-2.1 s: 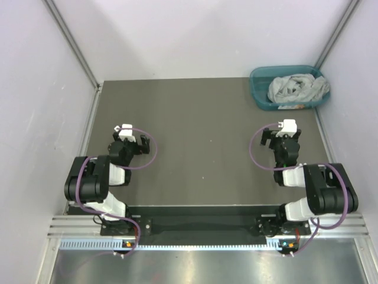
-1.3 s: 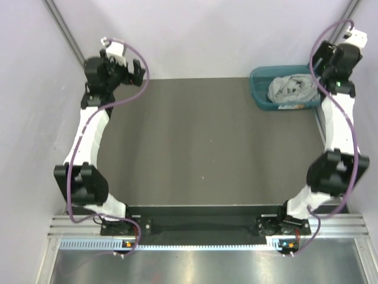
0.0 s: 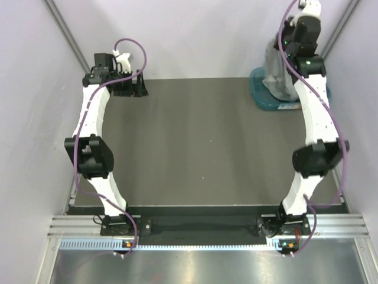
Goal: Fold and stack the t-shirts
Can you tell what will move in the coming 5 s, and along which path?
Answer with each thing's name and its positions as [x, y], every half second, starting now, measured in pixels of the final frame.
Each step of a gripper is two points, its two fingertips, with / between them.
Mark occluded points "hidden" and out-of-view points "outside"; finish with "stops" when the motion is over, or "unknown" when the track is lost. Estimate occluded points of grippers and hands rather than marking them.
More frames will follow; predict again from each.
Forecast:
grey t-shirt: [283, 72] [235, 91] [227, 155] [232, 156] [230, 151] [228, 145] [226, 140] [221, 118] [233, 123] [257, 150] [261, 150]
robot's left gripper: [132, 94]/[148, 94] [130, 88]/[146, 89] [148, 116]/[160, 120] [172, 126]/[182, 132] [167, 124]/[178, 131] [158, 122]/[171, 129] [149, 118]/[162, 123] [146, 100]/[157, 105] [194, 131]/[200, 142] [209, 170]/[211, 187] [207, 168]/[207, 168]
robot's right gripper: [278, 34]/[278, 34] [246, 15]/[246, 15] [253, 115]/[253, 115] [268, 100]/[285, 107] [238, 170]/[258, 172] [239, 186]/[240, 187] [198, 110]/[198, 110] [218, 36]/[218, 36] [297, 58]/[297, 58] [292, 93]/[292, 93] [293, 100]/[293, 100]

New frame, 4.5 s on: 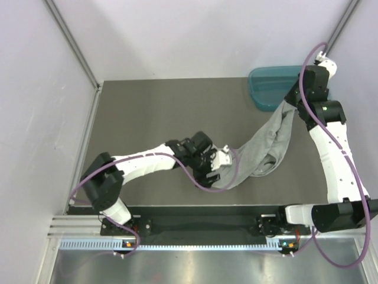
grey t-shirt: [259, 152] [261, 150] [263, 148] [251, 144] [216, 137] [210, 135] [210, 135] [210, 135] [203, 128] [194, 124] [191, 133]
robot's left gripper: [209, 170]/[211, 187] [207, 168]/[207, 168] [183, 151]/[183, 151] [179, 140]/[179, 140] [168, 135]/[168, 135] [138, 111]/[152, 109] [176, 146]/[185, 157] [177, 154]/[183, 166] [159, 132]/[159, 132] [113, 114]/[113, 114] [124, 109]/[126, 110]
robot's right gripper: [292, 93]/[292, 93] [293, 100]/[293, 100] [344, 77]/[344, 77] [300, 44]/[300, 44] [225, 64]/[225, 64] [217, 63]/[233, 71] [239, 146]/[259, 151] [236, 172]/[246, 176] [242, 162]/[242, 162] [263, 128]/[263, 128] [250, 117]/[250, 117]

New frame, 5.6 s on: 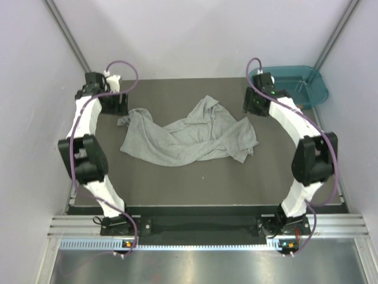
grey t-shirt: [190, 136] [190, 136] [190, 136] [190, 136] [191, 136] [190, 137] [188, 137] [186, 137] [180, 116] [169, 69] [172, 84]
robot's left gripper: [114, 113]/[128, 114] [120, 145]/[133, 145] [126, 151]/[134, 150] [126, 150]/[130, 150] [117, 148]/[127, 147] [127, 147]/[127, 147] [106, 142]/[106, 142] [83, 143]/[83, 143] [108, 102]/[108, 102] [37, 15]/[37, 15] [83, 117]/[83, 117]
robot's right gripper: [246, 112]/[258, 114] [254, 136]/[263, 139] [253, 142]/[259, 144] [259, 141]/[259, 141] [264, 137]/[264, 137] [265, 138]/[265, 138] [275, 147]/[275, 147] [287, 136]/[287, 136] [238, 84]/[238, 84] outside [257, 103]/[257, 103]

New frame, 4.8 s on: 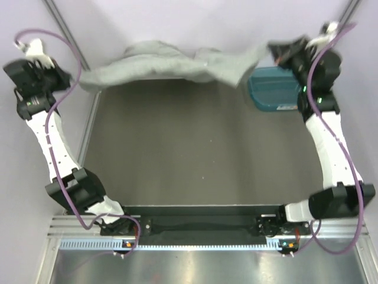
grey t-shirt: [171, 64] [175, 123] [175, 134] [174, 136] [173, 137] stops
robot's left gripper: [69, 75]/[69, 75] [96, 167]/[96, 167] [83, 174]/[83, 174] [85, 177]/[85, 177] [84, 178]/[92, 177] [130, 131]/[137, 136] [218, 174]/[218, 183] [233, 182]/[232, 191] [237, 184]/[237, 188] [227, 186]/[227, 186] [213, 202]/[213, 202]
robot's right gripper: [269, 45]/[269, 45] [257, 163]/[257, 163] [259, 173]/[259, 173] [255, 191]/[255, 191] [259, 182]/[259, 182] [252, 160]/[252, 160] [248, 151]/[248, 151] [249, 159]/[249, 159] [251, 161]/[251, 161] [253, 164]/[253, 164] [250, 198]/[250, 198]

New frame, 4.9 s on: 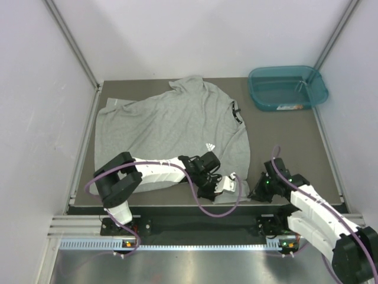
robot's left gripper: [214, 201]/[214, 201] [208, 202]/[208, 202] [214, 183]/[210, 199] [134, 157]/[143, 167] [97, 181]/[113, 185] [98, 186]/[113, 191] [94, 163]/[108, 168] [88, 185]/[104, 187] [94, 193]/[104, 193] [98, 192]/[98, 192] [88, 187]/[88, 187]
robot's right gripper: [249, 197]/[249, 197] [252, 199]/[252, 199] [251, 177]/[263, 185] [248, 157]/[258, 161] [249, 157]/[249, 157] [254, 168]/[254, 168] [255, 167]/[265, 172] [248, 184]/[260, 188] [246, 197]/[254, 199] [248, 200]/[248, 200] [248, 188]/[248, 188]

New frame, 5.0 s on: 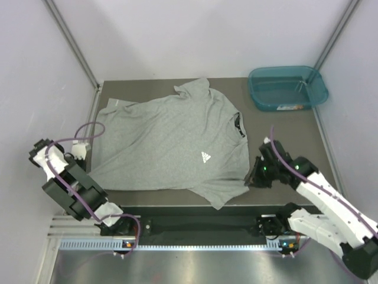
grey t-shirt: [174, 141] [172, 131] [172, 126] [172, 124] [172, 124] [172, 124] [172, 125] [172, 135] [173, 156] [173, 160] [173, 161]
robot's left gripper: [87, 185]/[87, 185] [92, 160]/[92, 160] [95, 146]/[95, 146] [95, 144]/[95, 144] [82, 142]/[97, 139] [90, 162]/[103, 159] [99, 159]/[99, 159] [93, 170]/[93, 170] [83, 184]/[83, 184] [80, 187]/[83, 187] [81, 168]/[90, 169]
robot's right gripper: [246, 183]/[246, 183] [232, 126]/[232, 126] [230, 109]/[230, 109] [229, 105]/[229, 105] [229, 107]/[242, 109] [236, 149]/[250, 152] [239, 150]/[239, 150] [252, 167]/[252, 167] [257, 190]/[257, 190] [255, 194]/[263, 198] [235, 172]/[245, 174]

